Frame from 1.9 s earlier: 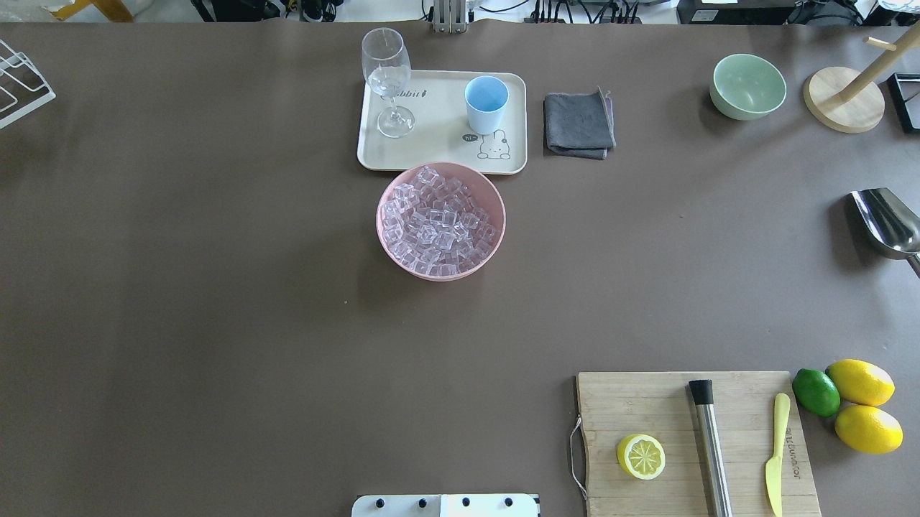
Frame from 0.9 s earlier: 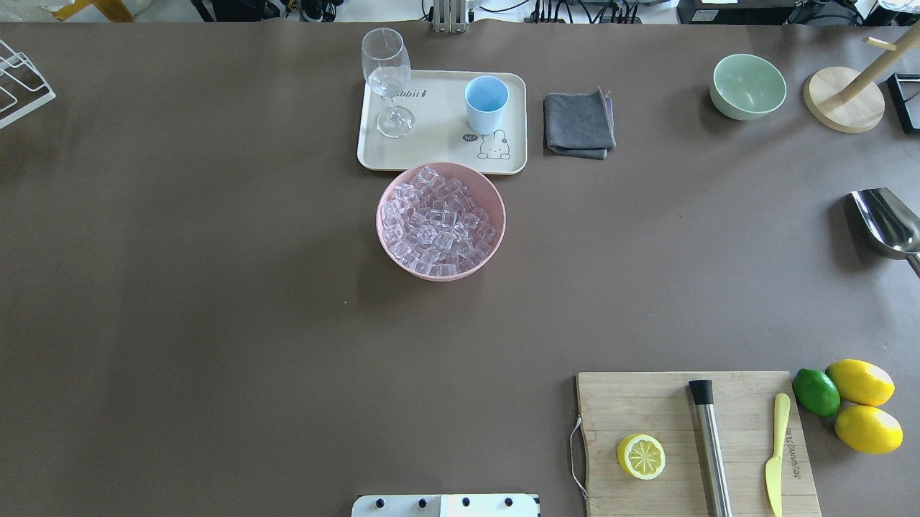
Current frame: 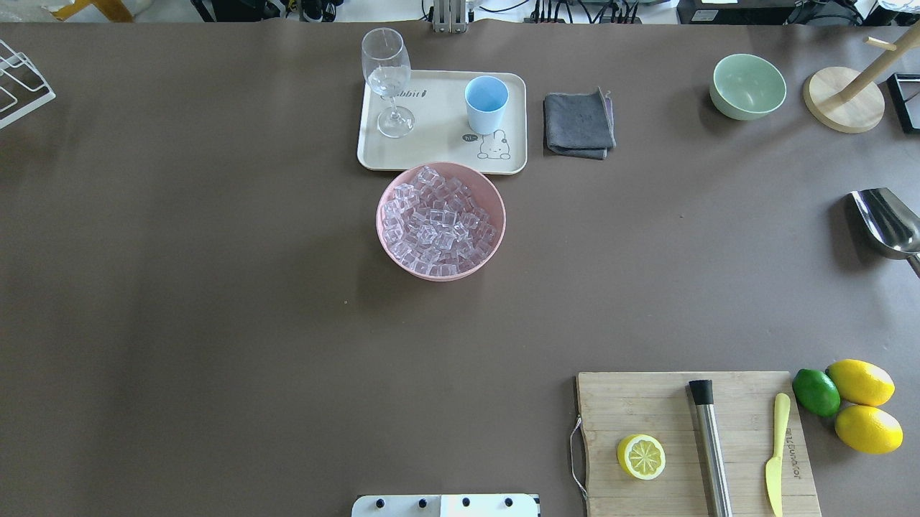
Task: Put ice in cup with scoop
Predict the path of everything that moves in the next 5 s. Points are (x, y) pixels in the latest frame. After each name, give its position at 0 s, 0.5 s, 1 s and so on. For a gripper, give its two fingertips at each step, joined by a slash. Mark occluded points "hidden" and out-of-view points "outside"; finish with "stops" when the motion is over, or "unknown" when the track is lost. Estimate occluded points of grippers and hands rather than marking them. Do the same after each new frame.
metal scoop: (893, 233) (893, 233) (893, 233) (893, 233) (893, 233) (896, 233) (891, 232) (875, 184) (845, 137) (817, 126) (755, 144)
robot's left gripper: outside outside (96, 145)/(114, 188) (204, 184)/(210, 233) (279, 187)/(280, 239) (328, 205)/(325, 257) (352, 218)/(348, 269) (363, 211)/(362, 260) (370, 208)/(371, 256) stops
robot's right gripper: outside outside outside (917, 281)/outside (902, 288)/outside (901, 294)/outside (904, 294)/(915, 293) (895, 255)/(906, 252) (881, 197)/(891, 191) (882, 179)/(890, 170) (829, 184)/(836, 173)

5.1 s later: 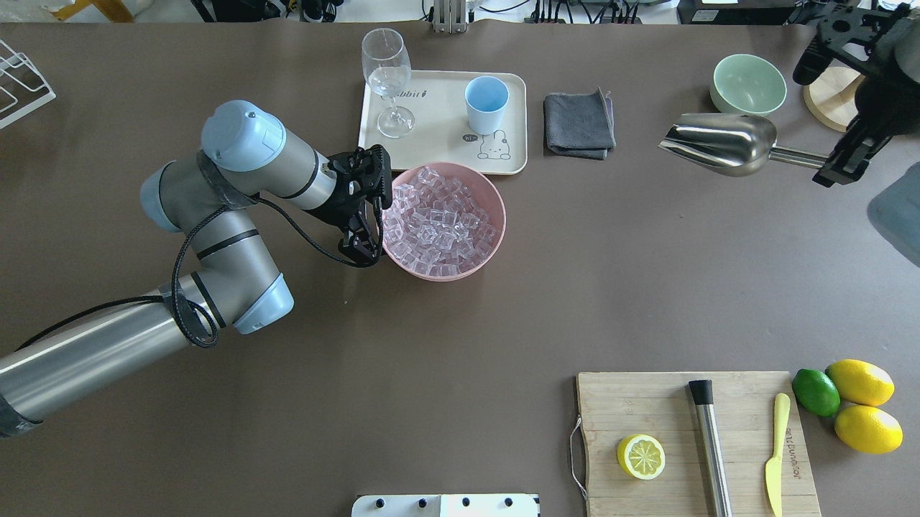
metal scoop: (742, 148) (689, 160) (636, 173) (583, 181) (531, 183) (499, 189) (493, 203) (493, 214) stops
robot's right gripper: (819, 184)/(826, 172) (766, 198)/(772, 184) (711, 208)/(716, 193) (657, 189)/(662, 173) (594, 186)/(598, 171) (557, 206)/(560, 191) (549, 213)/(552, 199) (541, 218)/(543, 203) (569, 233)/(571, 219) stops

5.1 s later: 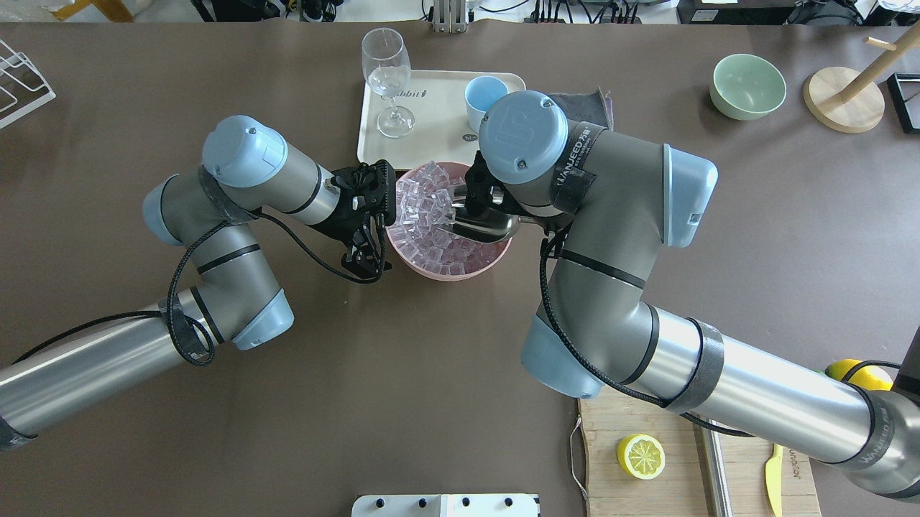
metal scoop: (497, 215) (495, 212) (495, 207) (507, 200) (520, 193) (538, 170) (562, 126) (563, 101) (547, 92) (548, 92) (590, 102)
clear ice cubes: (450, 215) (452, 209) (456, 203) (474, 196) (492, 188) (513, 165) (540, 122) (540, 99) (519, 91) (485, 97) (483, 105)
robot's left gripper: (383, 221)/(384, 269) (383, 220)/(383, 269) (383, 221)/(383, 269) (383, 220)/(383, 269) (385, 220)/(385, 269) (382, 226)/(381, 275) (376, 229)/(375, 278) (336, 234)/(335, 284) (315, 224)/(316, 274) (248, 176)/(257, 225) (84, 132)/(122, 166)
robot's right gripper: (564, 235)/(566, 222) (562, 239)/(565, 226) (559, 244)/(564, 232) (557, 256)/(562, 244) (557, 271)/(562, 260) (600, 227)/(606, 217) (626, 179)/(634, 170) (600, 135)/(608, 127) (598, 112)/(605, 103) (601, 114)/(608, 104) (641, 127)/(649, 116)

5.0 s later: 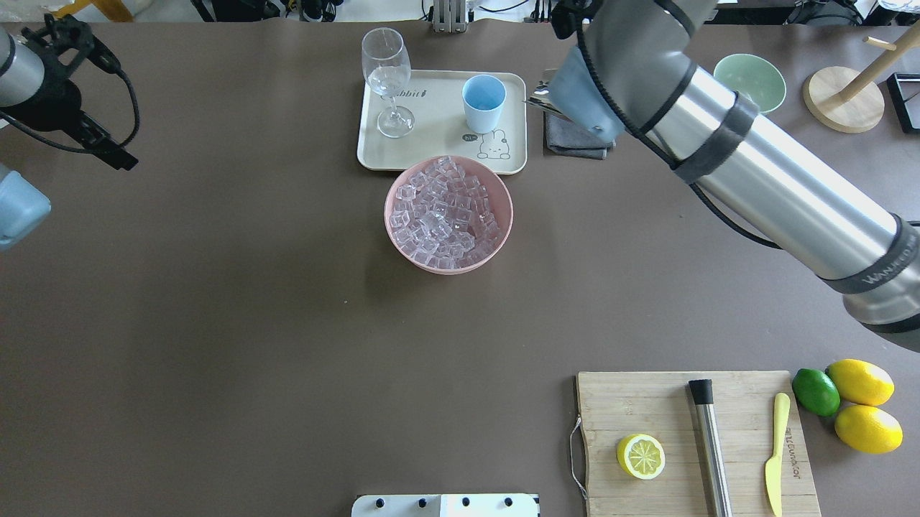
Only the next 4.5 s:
metal scoop: (579, 102) (734, 112) (874, 161) (911, 210) (909, 224) (908, 238) stops
robot's left gripper: (95, 132)/(131, 168) outside outside outside outside outside outside stops
robot's right gripper: (634, 125)/(642, 115) (767, 159)/(779, 151) (895, 229)/(909, 227) outside outside outside outside outside outside outside

